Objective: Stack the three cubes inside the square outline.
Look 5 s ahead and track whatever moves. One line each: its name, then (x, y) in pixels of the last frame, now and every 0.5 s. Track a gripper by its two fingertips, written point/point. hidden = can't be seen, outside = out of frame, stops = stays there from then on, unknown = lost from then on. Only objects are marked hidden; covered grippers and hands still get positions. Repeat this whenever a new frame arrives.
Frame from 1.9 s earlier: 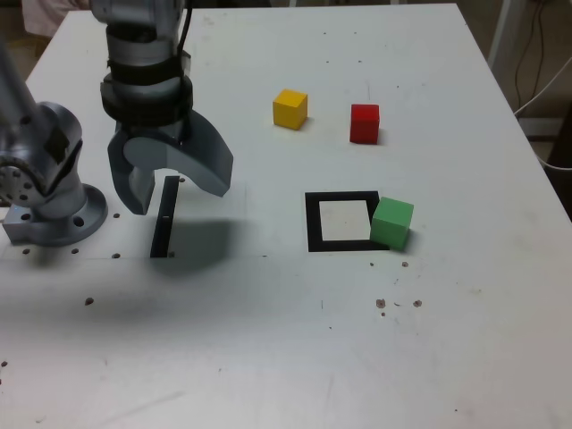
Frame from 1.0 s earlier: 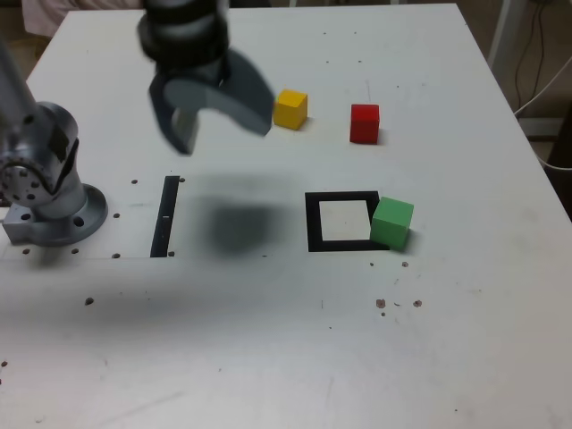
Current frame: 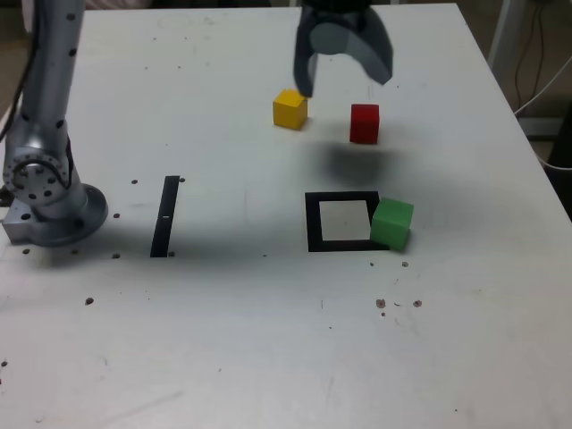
red cube: (365, 123) (365, 123) (365, 123) (366, 124) (369, 124) (356, 115) (345, 154) (345, 191) (353, 197) (344, 181) (337, 179)
gripper: (384, 96)/(316, 86) (396, 122)/(334, 110) (387, 138)/(342, 129) (373, 133)/(353, 131) (371, 134)/(362, 133) (356, 126)/(349, 126) (345, 166)/(336, 165) (346, 203)/(335, 202) (356, 213)/(346, 213) (344, 204)/(334, 203) (322, 192)/(312, 191)

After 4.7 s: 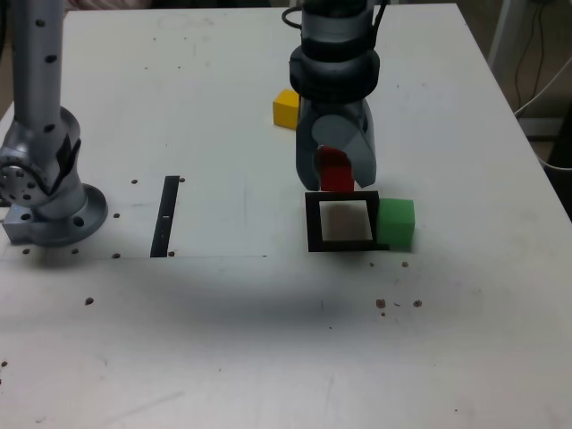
red cube: (336, 169) (338, 186) (341, 204) (343, 204) (346, 204) stops
green cube: (396, 223) (396, 223) (396, 223) (399, 224) (403, 224) (408, 224) stops
gripper: (337, 180)/(326, 180) (322, 201)/(312, 200) (341, 214)/(331, 213) (353, 215)/(337, 214) (406, 216)/(331, 210) (402, 210)/(324, 203) (399, 147)/(320, 144) (346, 96)/(279, 93) (326, 111)/(263, 105) (320, 110)/(261, 105) (326, 118)/(272, 116)

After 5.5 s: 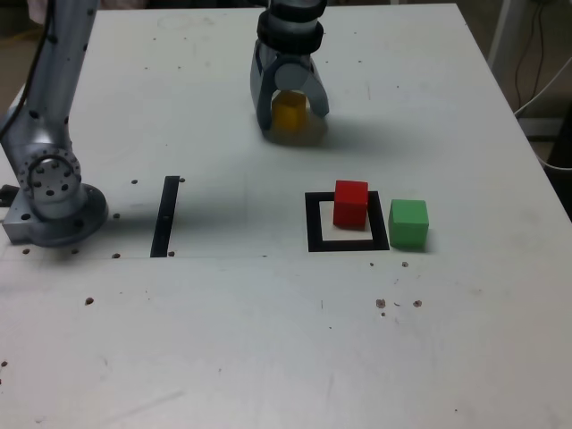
yellow cube: (289, 111) (288, 110) (327, 94) (345, 120) (347, 149) (350, 170) (357, 176) (357, 180) stops
gripper: (304, 126)/(270, 123) (291, 122)/(272, 120) (338, 108)/(316, 107) (355, 138)/(330, 136) (361, 169)/(336, 166) (357, 181)/(331, 181) (362, 184)/(336, 185) (384, 190)/(338, 193) (400, 188)/(326, 191) (395, 166)/(318, 169) (458, 155)/(362, 163)

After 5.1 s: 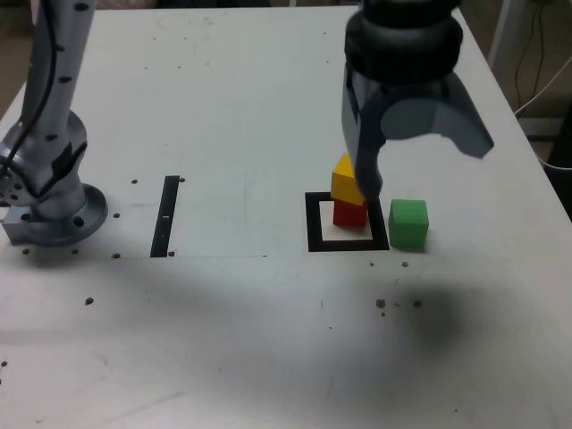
green cube: (408, 224) (408, 224) (408, 224) (409, 224) (412, 223) (417, 221) (418, 221) (425, 221) (427, 193) (413, 135) (385, 143)
gripper: (469, 171)/(372, 178) (465, 207)/(374, 209) (464, 226)/(379, 227) (471, 235)/(388, 235) (462, 236)/(387, 233) (469, 241)/(399, 240) (427, 243)/(398, 243) (420, 242)/(406, 242) (421, 220)/(410, 220) (399, 148)/(385, 148) (349, 158)/(337, 157)

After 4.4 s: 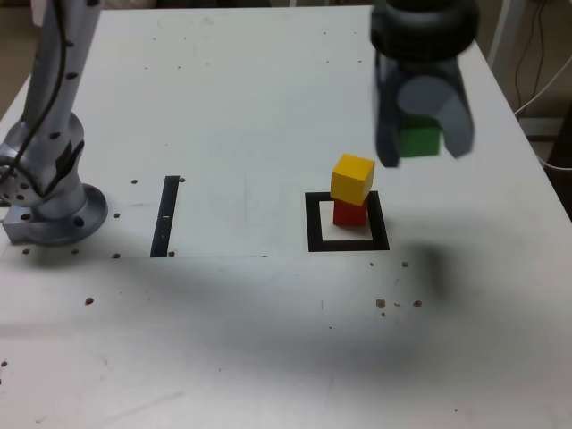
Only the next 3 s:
green cube: (419, 133) (390, 141) (362, 149) (350, 153) stops
gripper: (417, 153)/(403, 153) (353, 154)/(340, 153) (350, 171)/(334, 169) (382, 181)/(337, 175) (408, 175)/(325, 164) (377, 111)/(285, 110) (246, 126)/(158, 119)

